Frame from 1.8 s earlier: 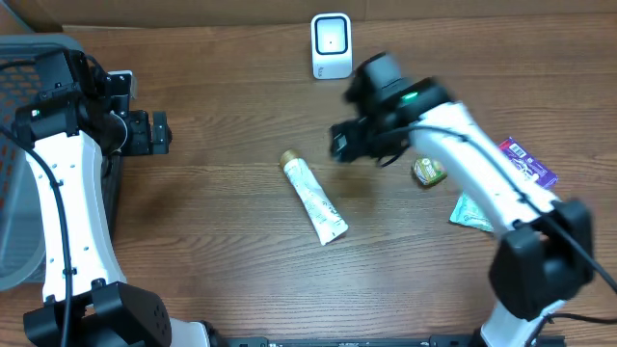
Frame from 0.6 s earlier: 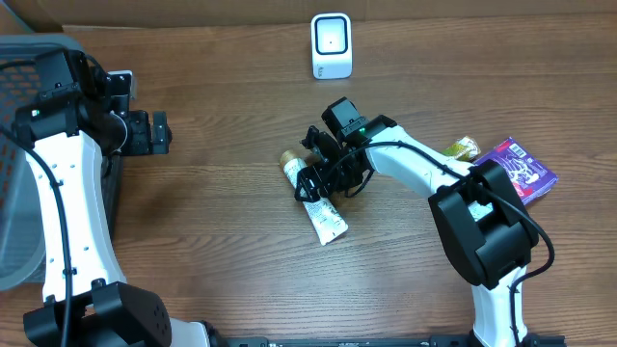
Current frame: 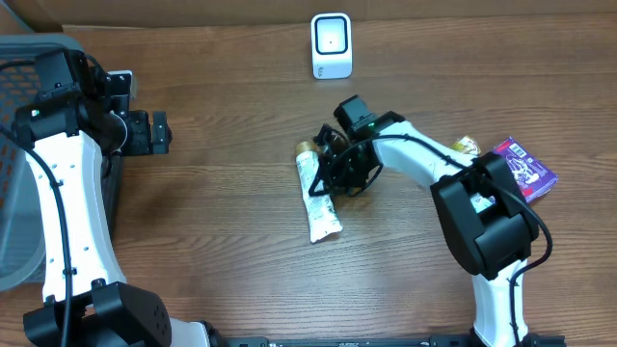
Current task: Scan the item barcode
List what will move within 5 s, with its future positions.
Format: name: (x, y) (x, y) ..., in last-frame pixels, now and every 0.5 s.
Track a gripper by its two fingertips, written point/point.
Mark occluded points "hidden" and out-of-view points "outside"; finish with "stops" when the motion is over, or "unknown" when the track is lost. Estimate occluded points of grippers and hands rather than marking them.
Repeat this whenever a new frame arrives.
white tube with gold cap: (317, 192) (328, 146) (335, 121) hidden hidden hidden hidden (352, 35) (354, 71) (424, 128) (467, 164)
robot's right gripper: (314, 195)/(315, 195) (322, 145)/(323, 145) (332, 128)/(333, 127) (383, 50)/(384, 49) (353, 13)/(355, 12) (362, 26)/(363, 25) (364, 25)/(365, 23) (361, 29)/(362, 28) (340, 73)/(342, 72) (459, 125)/(461, 126) (452, 147)/(487, 167)

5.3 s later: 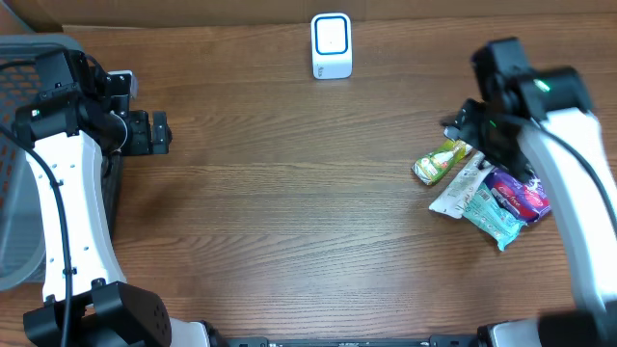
robot's left gripper: (115, 141)/(167, 137) (115, 141)/(167, 137) (115, 141)/(167, 137) (115, 141)/(167, 137) (115, 141)/(167, 137) (115, 141)/(167, 137) (115, 141)/(167, 137) (115, 141)/(167, 137) (115, 141)/(167, 137) (120, 134)/(183, 140) (142, 161)/(204, 169)
robot's right gripper: (463, 137)/(511, 167) (516, 182)/(569, 223) (560, 188)/outside (501, 160)/(558, 169) (466, 189)/(520, 189) (459, 195)/(513, 192) stops

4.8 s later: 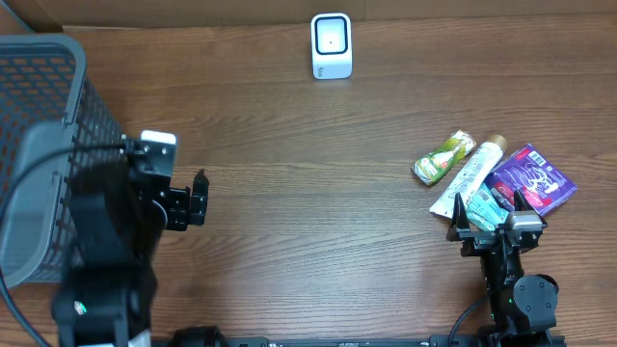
robot's left gripper: (133, 166)/(196, 175) (178, 186)/(233, 197) (182, 194)/(236, 204) (184, 200)/(236, 210) stops

